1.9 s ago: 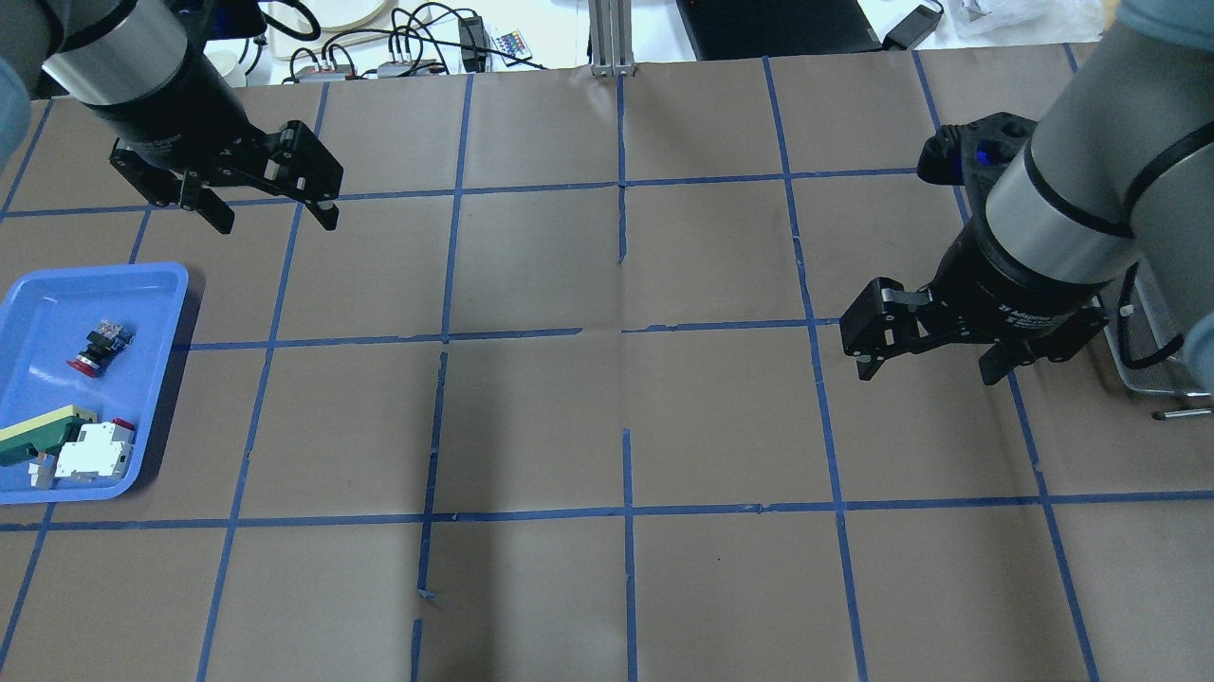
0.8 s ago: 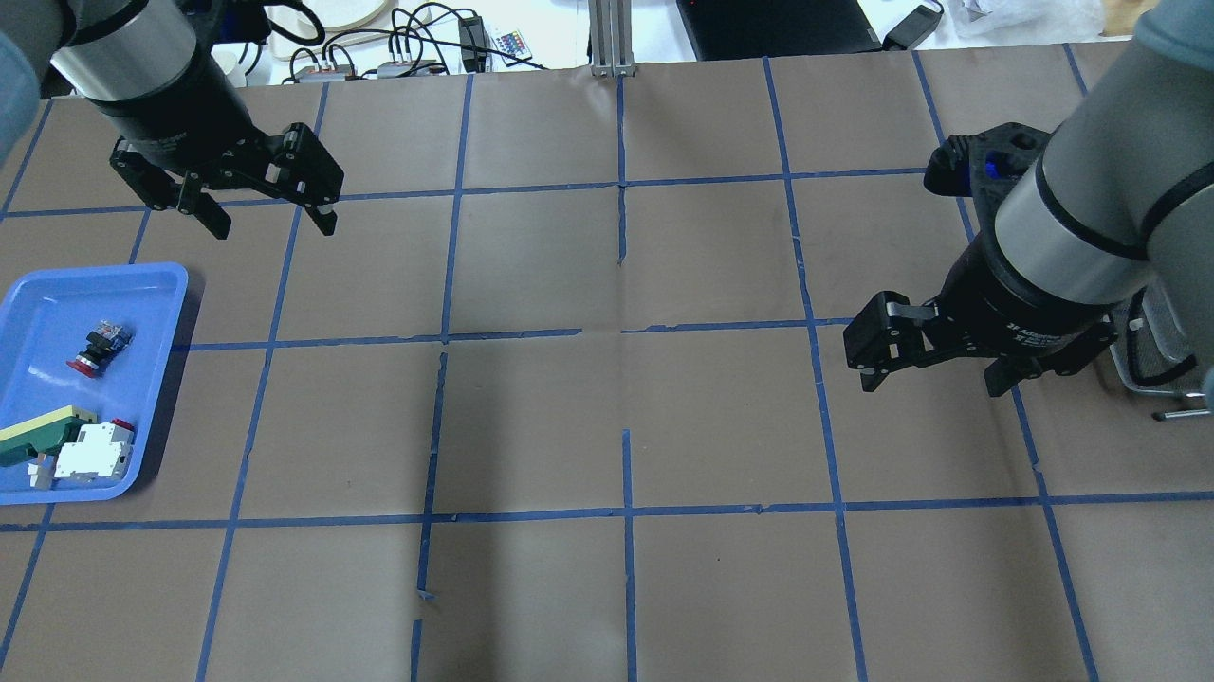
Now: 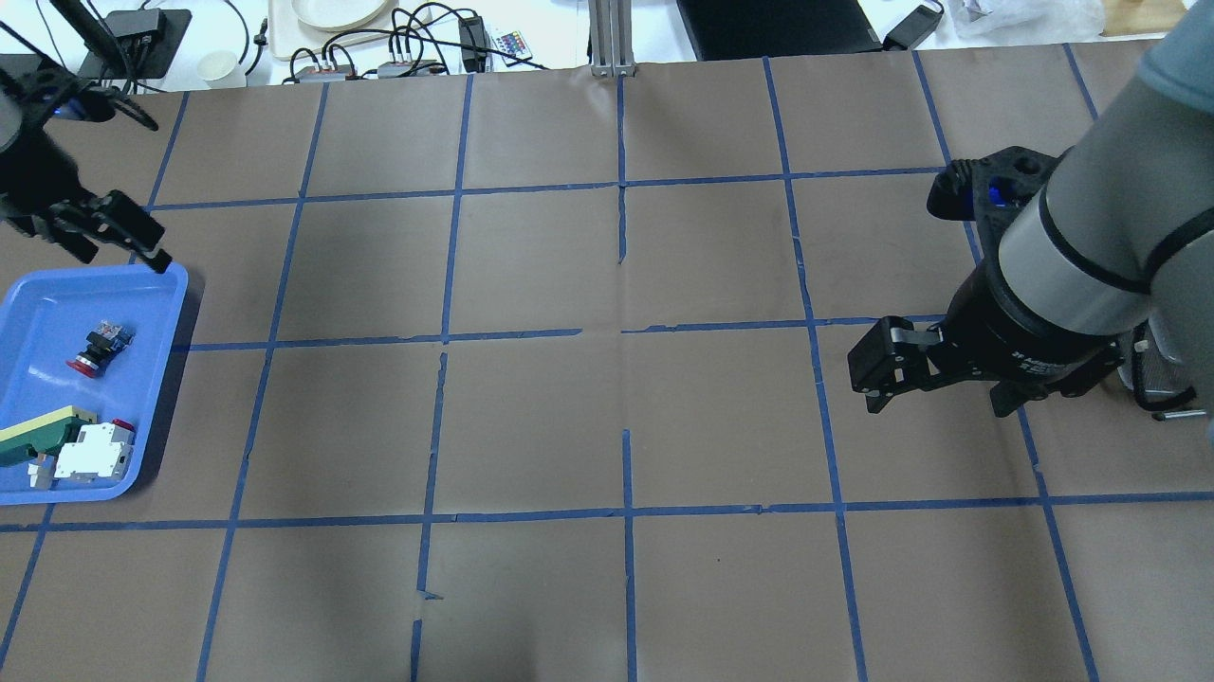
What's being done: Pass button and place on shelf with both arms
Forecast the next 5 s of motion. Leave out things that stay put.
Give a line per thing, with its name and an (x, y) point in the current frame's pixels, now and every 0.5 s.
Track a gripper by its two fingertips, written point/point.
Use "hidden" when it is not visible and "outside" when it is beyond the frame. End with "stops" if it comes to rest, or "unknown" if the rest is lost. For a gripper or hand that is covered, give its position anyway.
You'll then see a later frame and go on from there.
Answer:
red push button switch: (99, 347) (99, 347) (99, 347) (99, 347) (96, 344) (93, 341) (89, 338) (177, 282) (359, 250) (494, 231) (562, 232)
robot's left gripper: (44, 275)/(101, 293) (23, 297)/(64, 323) (65, 317)/(100, 346) (76, 324)/(117, 356) (65, 342)/(109, 370) (81, 354)/(109, 370) (77, 348)/(93, 358) (146, 290)/(160, 303) (338, 252)/(348, 274) (479, 237)/(487, 263) (580, 232)/(591, 260)
robot's right gripper: (874, 404)/(989, 408) (873, 400)/(988, 404) (871, 375)/(985, 380) (871, 357)/(985, 363) (867, 356)/(981, 361) (845, 315)/(951, 348) (791, 254)/(877, 314) (778, 215)/(837, 306) (752, 187)/(785, 293) (737, 191)/(752, 292) (726, 188)/(733, 279)

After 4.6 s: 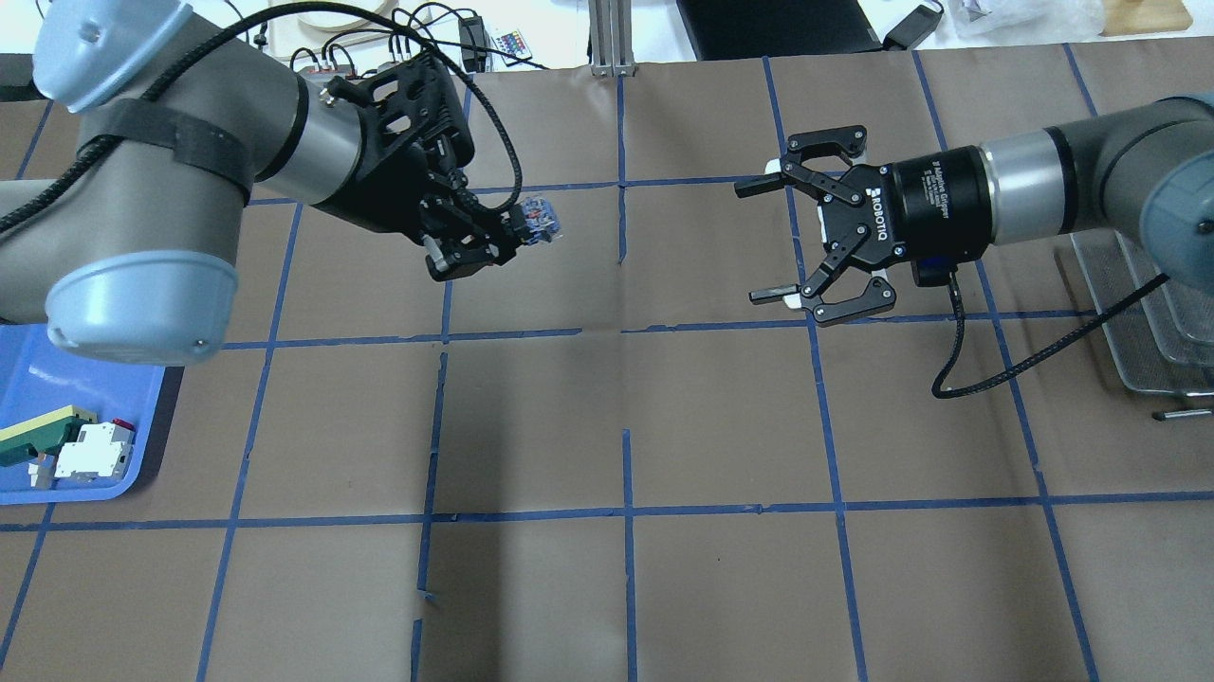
red push button switch: (518, 227) (572, 233) (625, 239) (653, 242) (654, 241) (654, 240) (654, 239) (654, 237) (653, 233) (653, 232) (678, 222)
robot's left gripper: (503, 232)/(512, 258) (588, 233)/(599, 260) (619, 241)/(630, 269) (633, 250)/(643, 279) (634, 247)/(644, 276) (635, 246)/(645, 275) (635, 246)/(645, 275) (635, 245)/(645, 274) (635, 243)/(645, 273) (623, 221)/(647, 287) (509, 158)/(549, 234)
robot's right gripper: (735, 195)/(749, 294) (726, 185)/(732, 276) (703, 178)/(713, 270) (690, 187)/(702, 275) (688, 177)/(699, 265) (675, 191)/(687, 278) (669, 194)/(682, 281) (662, 211)/(670, 268) (659, 220)/(665, 260) (660, 217)/(665, 256) (685, 202)/(692, 241)

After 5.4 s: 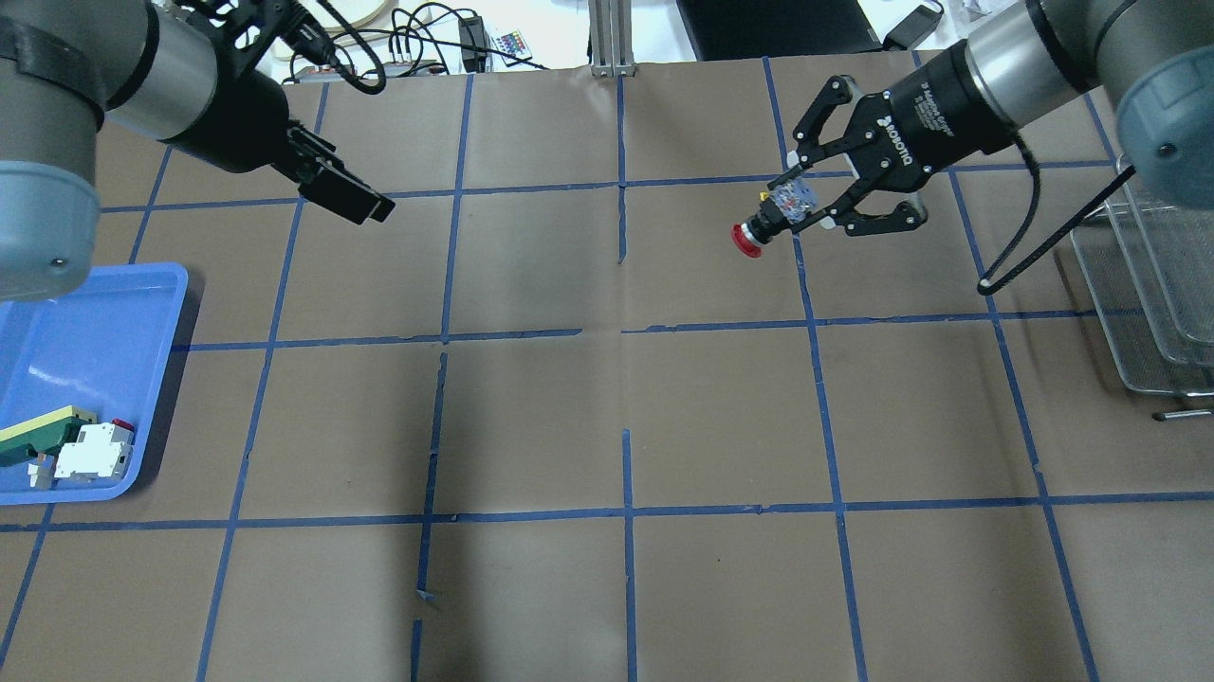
red push button switch: (776, 214) (989, 200) (1176, 203) (1198, 211) (1212, 216) hidden (1212, 237) (1212, 237) (1212, 237) hidden hidden
robot's left gripper: (334, 161)/(388, 211) (252, 202)/(330, 225) (206, 218)/(300, 235) (207, 215)/(303, 226) (207, 207)/(305, 210) (209, 210)/(307, 210) (209, 213)/(308, 213) stops
robot's right gripper: (775, 191)/(794, 228) (972, 183)/(1012, 198) outside outside outside outside outside outside (1038, 216)/(1156, 241) (917, 255)/(1032, 277) (887, 294)/(1001, 311)

